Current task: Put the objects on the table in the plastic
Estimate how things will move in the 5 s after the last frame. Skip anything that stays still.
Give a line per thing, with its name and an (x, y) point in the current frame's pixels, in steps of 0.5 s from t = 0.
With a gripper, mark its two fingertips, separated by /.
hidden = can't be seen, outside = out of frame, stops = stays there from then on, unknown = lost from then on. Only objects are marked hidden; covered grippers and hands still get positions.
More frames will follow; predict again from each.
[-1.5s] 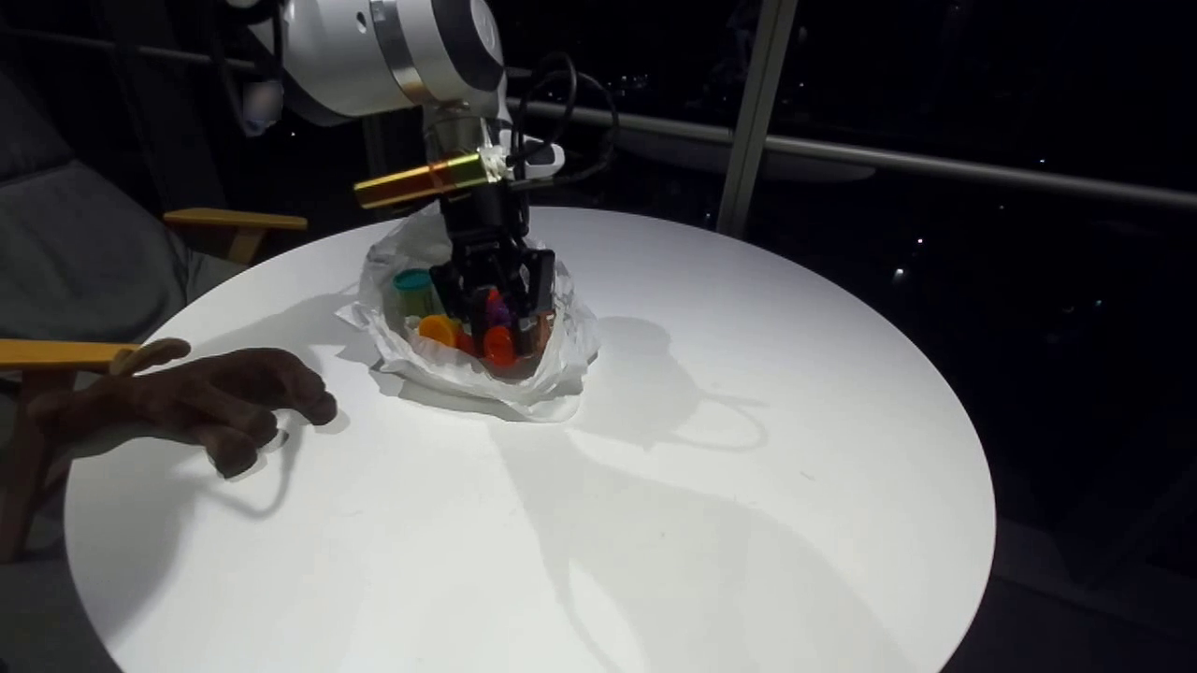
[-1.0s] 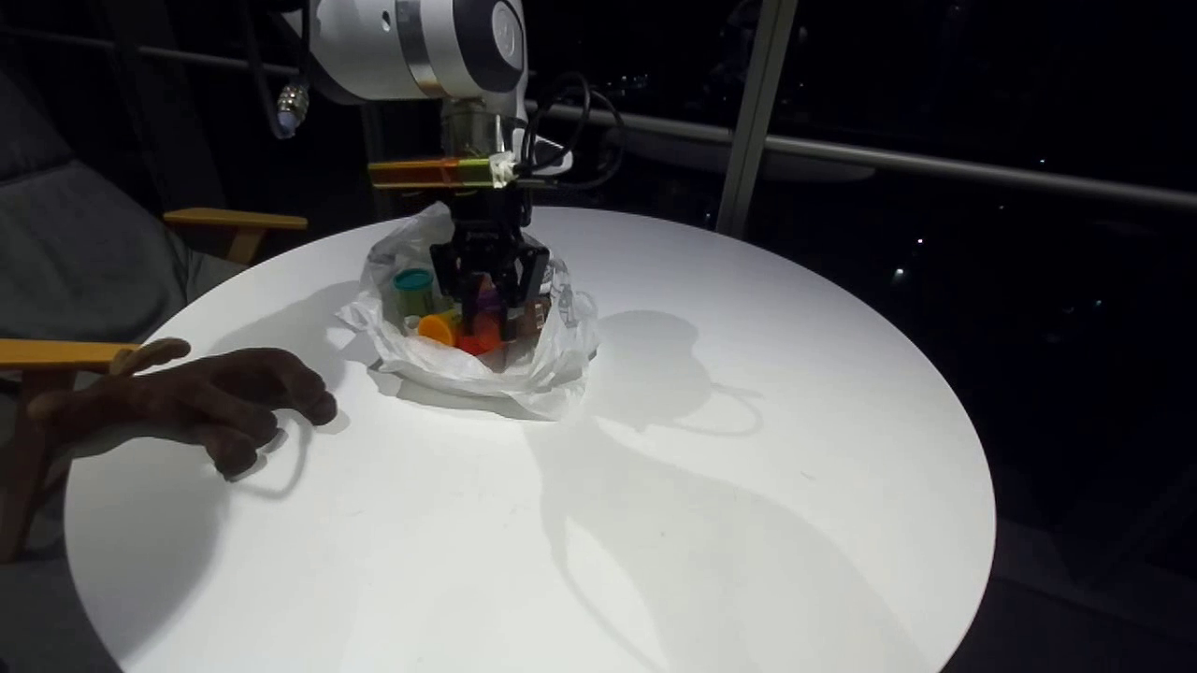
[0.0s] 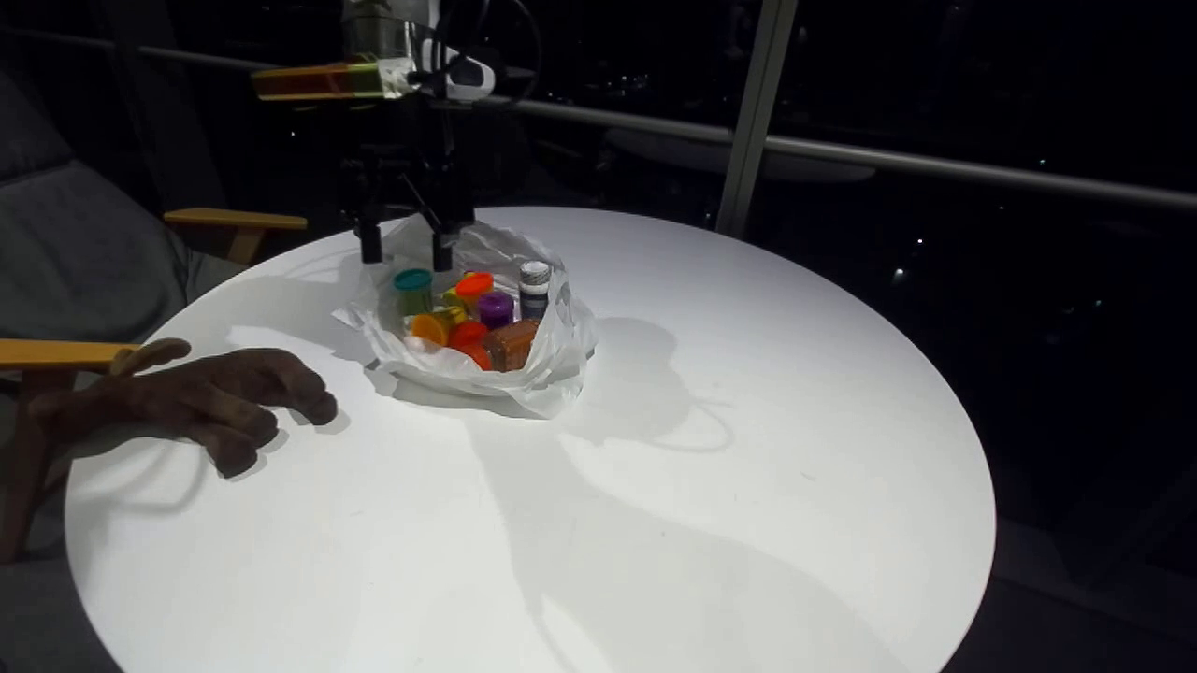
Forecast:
brown plush animal: (191, 404) (191, 404) (191, 404) (197, 410) (199, 415) (196, 420) (200, 427) (214, 427) (236, 420) (246, 419) (246, 424)
gripper: (445, 270)/(379, 264) (334, 335)/(262, 316) (286, 386)/(216, 356) (298, 391)/(221, 369) (320, 386)/(232, 397) (326, 366)/(238, 395) (327, 366)/(236, 404) (345, 349)/(257, 388) (368, 360)/(284, 393) (356, 384)/(326, 394) (353, 391)/(334, 397)

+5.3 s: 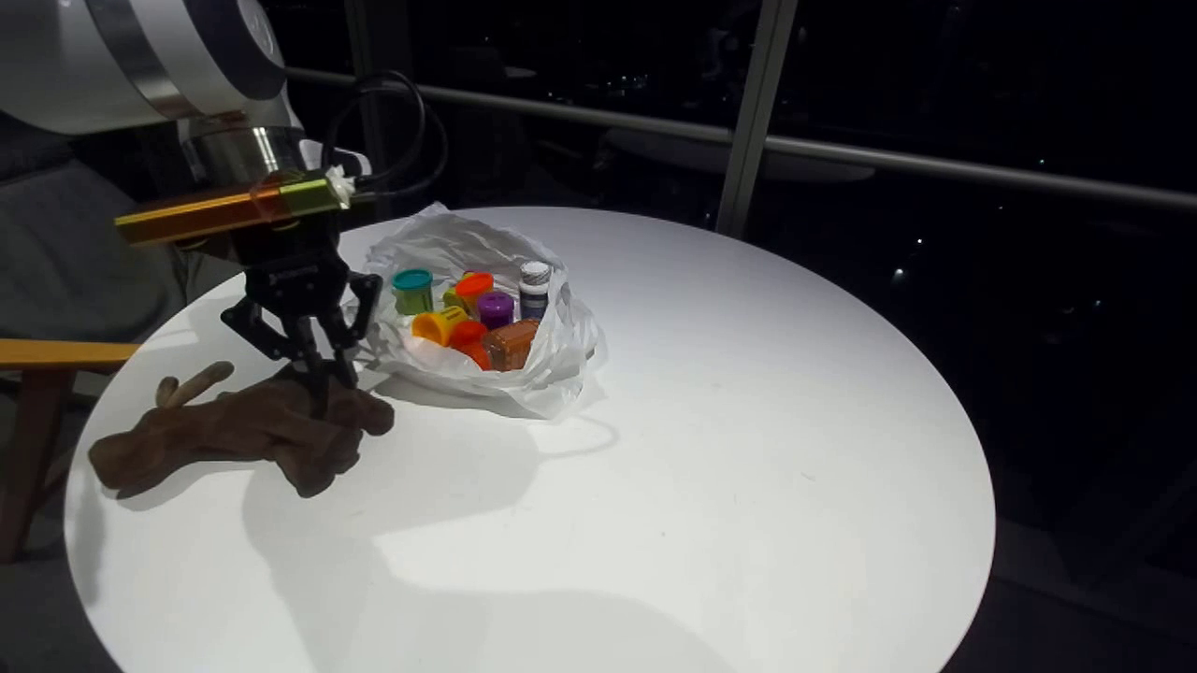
brown plush animal: (247, 426) (255, 419) (262, 411) (267, 406) (267, 406) (270, 407) (275, 394) (280, 361) (293, 328) (327, 295) (360, 262)
gripper: (348, 384)/(334, 388) (352, 288)/(341, 290) (359, 249)/(349, 251) (279, 333)/(253, 327) (229, 346)/(160, 314) (250, 408)/(179, 375) (266, 419)/(228, 406) (270, 394)/(260, 391) (255, 282)/(245, 278) (287, 197)/(276, 196) (332, 215)/(323, 217)

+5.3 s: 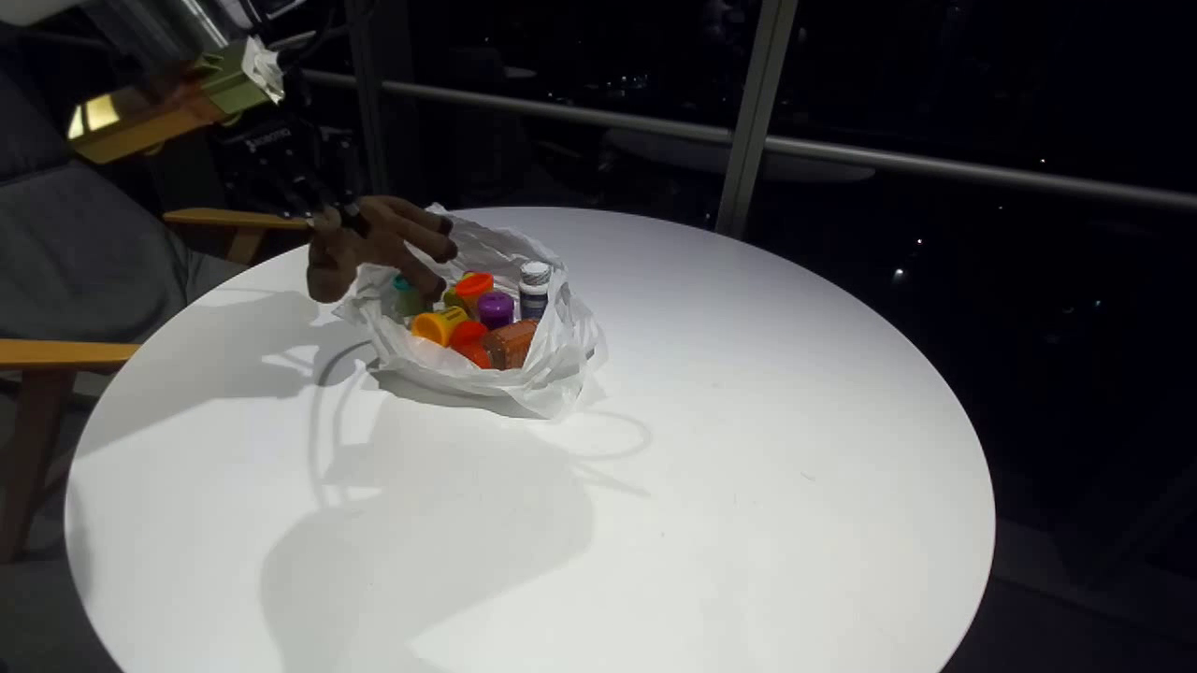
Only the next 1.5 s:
brown plush animal: (378, 245) (417, 261) (441, 287) (449, 301)
gripper: (357, 231)/(347, 234) (404, 236)/(396, 241) (450, 301)/(443, 308) (439, 268)/(405, 296)

